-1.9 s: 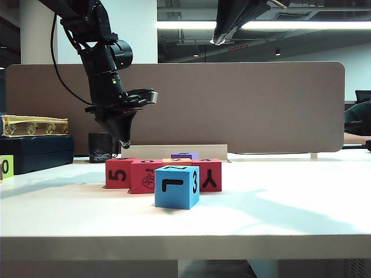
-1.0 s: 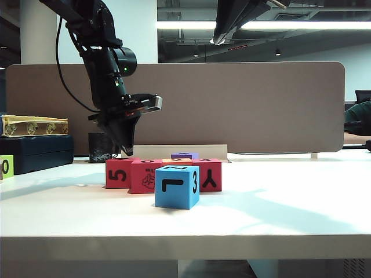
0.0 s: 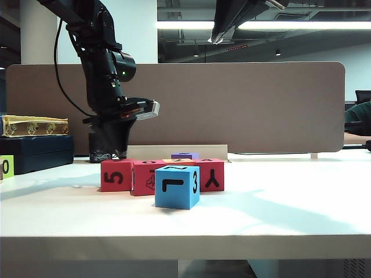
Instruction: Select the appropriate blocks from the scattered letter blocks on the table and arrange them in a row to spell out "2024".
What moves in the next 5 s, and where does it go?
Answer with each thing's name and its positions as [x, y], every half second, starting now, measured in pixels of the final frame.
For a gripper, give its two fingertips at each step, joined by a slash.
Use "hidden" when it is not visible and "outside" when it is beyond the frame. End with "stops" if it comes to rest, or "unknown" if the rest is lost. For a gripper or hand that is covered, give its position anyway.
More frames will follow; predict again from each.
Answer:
red block with 5 and C: [118, 175] [119, 176] [119, 177] [120, 179] [120, 180] stops
robot's left gripper: [123, 160]/[124, 159] [117, 161]/[117, 161] [118, 162]/[119, 162] [125, 162]/[126, 162] [120, 164]/[120, 164] [124, 164]/[125, 164] [116, 173]/[116, 173] [113, 180]/[114, 180] [104, 148]/[104, 148] [109, 93]/[109, 93] [124, 71]/[124, 71]
robot's right gripper: [214, 45]/[215, 45] [214, 45]/[215, 45] [214, 44]/[215, 45] [214, 44]/[215, 44] [214, 44]/[215, 45] [214, 44]/[215, 45] [214, 44]/[215, 45] [214, 44]/[215, 45] [222, 51]/[223, 52] [246, 98]/[247, 98] [243, 108]/[244, 108]

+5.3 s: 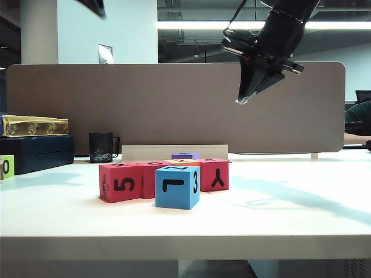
robot's left gripper: [102, 13]/[102, 13] outside [99, 75]/[100, 75] [65, 151]/[65, 151] [81, 180]/[82, 180] [93, 187]/[94, 186] [100, 188]/[101, 188] [104, 180]/[105, 180] [107, 190]/[108, 190] [113, 188]/[113, 188] [115, 187]/[115, 187]
robot's right gripper: [240, 105]/[241, 105] [237, 103]/[238, 103] [239, 104]/[240, 105] [239, 148]/[240, 149] [230, 165]/[231, 165] [227, 173]/[228, 173] [217, 173]/[218, 173] [219, 175]/[220, 175] [222, 176]/[223, 176] [224, 178]/[225, 178] [225, 178]/[226, 178]

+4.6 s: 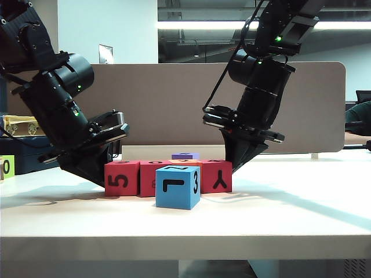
red block with 5 and C: [122, 178] [121, 178] [114, 177] [109, 185] [108, 187] [108, 187] [108, 187] [108, 187] [107, 188] [107, 187] [106, 184]
red block with B and 0: [157, 178] [157, 179] [155, 182] [153, 194] [152, 197] stops
orange block with Q: [185, 176] [185, 176] [183, 178] [168, 183] [164, 184] stops
red block with Y: [216, 176] [217, 176] [215, 177] [207, 178] stops
blue block with L: [177, 187] [177, 187] [184, 190] [194, 193] stops
robot's left gripper: [114, 187]/[115, 187] [114, 188]/[115, 187] [107, 182]/[108, 181] [100, 180]/[101, 180] [91, 132]/[91, 132] [102, 64]/[103, 64] [101, 87]/[101, 87] [108, 130]/[109, 130] [115, 177]/[115, 177] [132, 189]/[132, 189] [134, 178]/[135, 178]
robot's right gripper: [225, 178]/[226, 178] [225, 178]/[226, 178] [222, 178]/[223, 178] [218, 177]/[219, 177] [228, 147]/[229, 147] [233, 40]/[234, 40] [263, 66]/[264, 66] [236, 96]/[237, 96] [228, 93]/[229, 94] stops

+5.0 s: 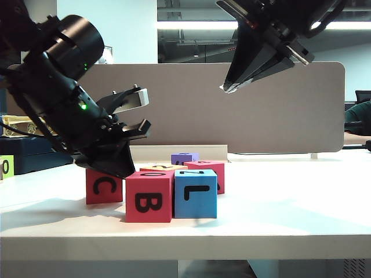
red block with 5 and C: [106, 184] [108, 182] [109, 181] [109, 181] [109, 181] [109, 181] [109, 178] [108, 172] [103, 172] [100, 175] [99, 176]
robot's left gripper: [134, 178]/[135, 178] [142, 150]/[143, 150] [110, 140]/[138, 140] [98, 149]/[126, 153] [95, 169]/[123, 175] [103, 179]/[126, 182] [106, 176]/[126, 177] [100, 170]/[122, 170] [94, 167]/[118, 165] [87, 175]/[121, 173] [94, 143]/[131, 144]

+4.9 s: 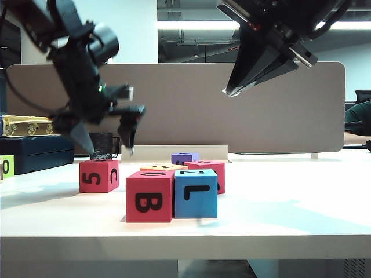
red block with B and 0: [150, 196] [150, 196] [150, 196] [160, 198] [163, 199] [163, 199] [163, 199] [163, 196] [157, 189] [160, 181] [160, 179]
orange block with Q: [164, 184] [164, 184] [164, 184] [164, 184] [164, 184] [164, 184] [164, 184] [164, 184] [169, 181] [179, 176] [183, 175]
red block with Y: [205, 178] [205, 178] [205, 178] [205, 178] [205, 178] [205, 178] [205, 178] [205, 178] [205, 178] [211, 177] [214, 177]
blue block with L: [196, 193] [196, 193] [196, 193] [200, 193] [202, 193] [202, 193] [202, 193] [203, 192] stops
robot's left gripper: [93, 154]/[130, 154] [100, 102]/[124, 98] [110, 175]/[111, 175] [131, 186]/[132, 186] [118, 178]/[119, 178] [149, 164]/[149, 163] [155, 178]/[156, 178] [160, 197]/[161, 196] [145, 190]/[145, 190] [140, 177]/[141, 177] [136, 166]/[137, 166]
robot's right gripper: [229, 96]/[230, 97] [230, 101]/[231, 101] [232, 102]/[234, 102] [233, 102]/[235, 103] [233, 102]/[235, 103] [233, 101]/[234, 102] [232, 93]/[233, 94] [237, 26]/[238, 27] [240, 27]/[241, 28] [242, 28]/[243, 29] [242, 29]/[243, 30]

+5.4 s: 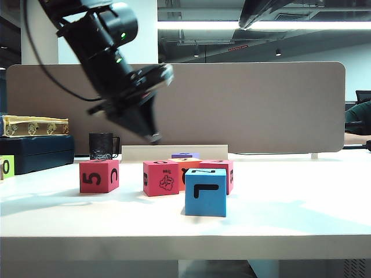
red block with B and 0: [161, 178] [161, 178] [156, 178] [144, 177] [130, 176] [125, 175] stops
orange block with Q: [185, 174] [185, 174] [185, 174] [185, 174] [185, 174] [185, 174] [185, 174] [185, 174] [180, 174] [170, 173] [162, 173]
red block with Y: [216, 177] [216, 177] [216, 177] [216, 177] [216, 177] [216, 177] [216, 177] [216, 177] [211, 176] [201, 174] [194, 173]
robot's left gripper: [158, 143]/[159, 143] [177, 158]/[178, 158] [185, 165]/[185, 165] [166, 177]/[166, 177] [152, 180]/[152, 180] [140, 182]/[141, 182] [166, 153]/[166, 153] [114, 108]/[114, 108] [98, 20]/[99, 20] [94, 25]/[95, 24] [94, 25]/[95, 24]
robot's right gripper: [242, 29]/[243, 30] [241, 29]/[242, 30] [241, 28]/[242, 29] [241, 28]/[242, 29] [239, 27]/[241, 28] [239, 27]/[240, 28] [243, 51]/[244, 52] [245, 123]/[247, 123] [232, 172]/[233, 172] [219, 175]/[220, 175] [209, 169]/[210, 169]

